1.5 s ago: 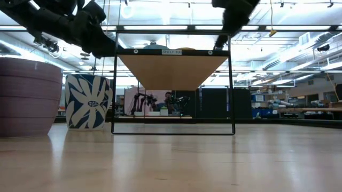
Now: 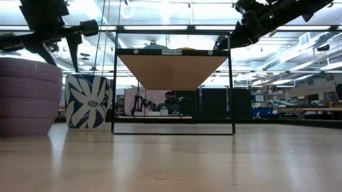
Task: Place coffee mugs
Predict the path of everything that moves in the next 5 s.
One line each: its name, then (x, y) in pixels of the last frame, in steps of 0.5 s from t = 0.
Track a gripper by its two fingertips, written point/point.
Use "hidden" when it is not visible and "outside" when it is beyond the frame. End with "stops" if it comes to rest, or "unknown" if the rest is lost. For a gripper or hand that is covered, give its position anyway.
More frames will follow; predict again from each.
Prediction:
blue and white floral mug: (89, 102) (90, 101) (91, 101) (96, 81) (107, 42) (132, 34) (145, 41) (151, 44) (151, 47) stops
robot's left gripper: (77, 72)/(62, 76) (79, 88)/(64, 91) (75, 97)/(70, 97) (75, 80)/(73, 80) (105, 32)/(104, 31) (134, 25)/(134, 24) (148, 37)/(148, 36) (150, 39)/(149, 37) (150, 41)/(151, 39) (153, 41)/(153, 40) (154, 41)/(153, 40)

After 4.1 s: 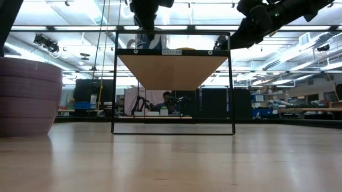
green mug: hidden hidden hidden hidden hidden hidden hidden hidden (341, 83) (337, 98) (293, 103)
robot's left gripper: (151, 41)/(151, 39) (153, 41)/(153, 40) (154, 41)/(154, 40) (156, 39)/(154, 37) (156, 23)/(154, 18) (160, 13)/(158, 7) (146, 5)/outside (138, 11)/(135, 4) stops
robot's right gripper: (220, 47)/(220, 48) (221, 45)/(220, 47) (221, 45)/(220, 47) (221, 45)/(220, 47) (220, 44)/(220, 46) (243, 41)/(240, 44) (277, 38)/(270, 44) outside outside (324, 93)/(321, 93) (268, 90)/(266, 90)

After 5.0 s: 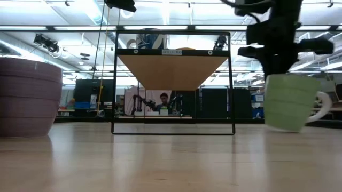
green mug: (293, 103) (266, 103) (262, 104) (258, 105) (257, 106) (259, 106) (251, 83) (228, 52) (200, 38) (190, 50) (187, 51)
robot's left gripper: (135, 10)/(133, 4) (134, 11)/(132, 5) (134, 12)/(132, 6) (133, 13)/(131, 6) (133, 13)/(131, 7) (133, 13)/(131, 7) (133, 13)/(131, 6) (123, 4)/outside (123, 5)/outside (121, 7)/outside (121, 7)/outside
robot's right gripper: (268, 90)/(266, 90) (249, 91)/(246, 90) (248, 90)/(239, 87) (249, 70)/(242, 71) (257, 88)/(251, 89) (261, 101)/(258, 100) (257, 83)/(256, 83) (227, 35)/(226, 36) (198, 32)/(198, 33) (192, 46)/(191, 46) (190, 46)/(189, 47)

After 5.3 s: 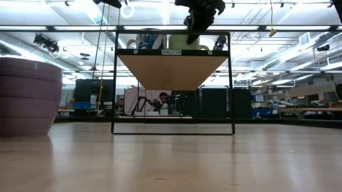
robot's left gripper: (121, 7)/outside (121, 7)/outside (121, 7)/outside (120, 8)/(117, 0) (123, 6)/outside (122, 6)/outside (120, 8)/outside (113, 18)/(112, 10) (126, 38)/(125, 32) (136, 39)/(136, 36) (140, 45)/(142, 43)
robot's right gripper: (188, 43)/(186, 45) (187, 45)/(184, 46) (186, 39)/(183, 40) (197, 20)/(196, 21) (213, 52)/(216, 51) (207, 68)/(210, 68) (210, 65)/(213, 64) (212, 50)/(215, 50) (206, 35)/(208, 37) (207, 34)/(208, 36) (202, 51)/(205, 52)

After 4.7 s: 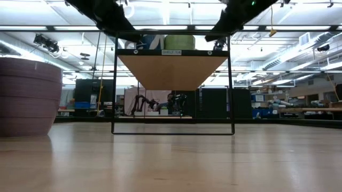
robot's right gripper: (205, 39)/(206, 40) (202, 51)/(205, 52) (199, 53)/(202, 54) (196, 56)/(199, 57) (197, 57)/(199, 57) (198, 56)/(200, 56) (199, 56)/(201, 57) (202, 55)/(204, 56) (204, 55)/(207, 55) (205, 54)/(208, 55) (205, 44)/(211, 46)

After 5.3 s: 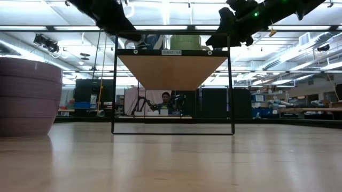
purple mug: (27, 97) (27, 97) (27, 97) (27, 97) (27, 97) (27, 97) (27, 97) (27, 97) (29, 97) (39, 99) (63, 99)
robot's left gripper: (139, 39)/(140, 36) (118, 49)/(118, 49) (120, 52)/(123, 54) (126, 53)/(129, 55) (123, 54)/(125, 56) (73, 39)/(65, 27) outside (35, 58)/(25, 48) (35, 75)/(20, 66) (55, 89)/(52, 88) (64, 90)/(63, 90)
robot's right gripper: (206, 44)/(212, 46) (207, 42)/(213, 45) (207, 41)/(213, 44) (207, 41)/(213, 44) (210, 43)/(215, 46) (228, 33)/(232, 36) (230, 29)/(234, 33) (225, 31)/(229, 34) stops

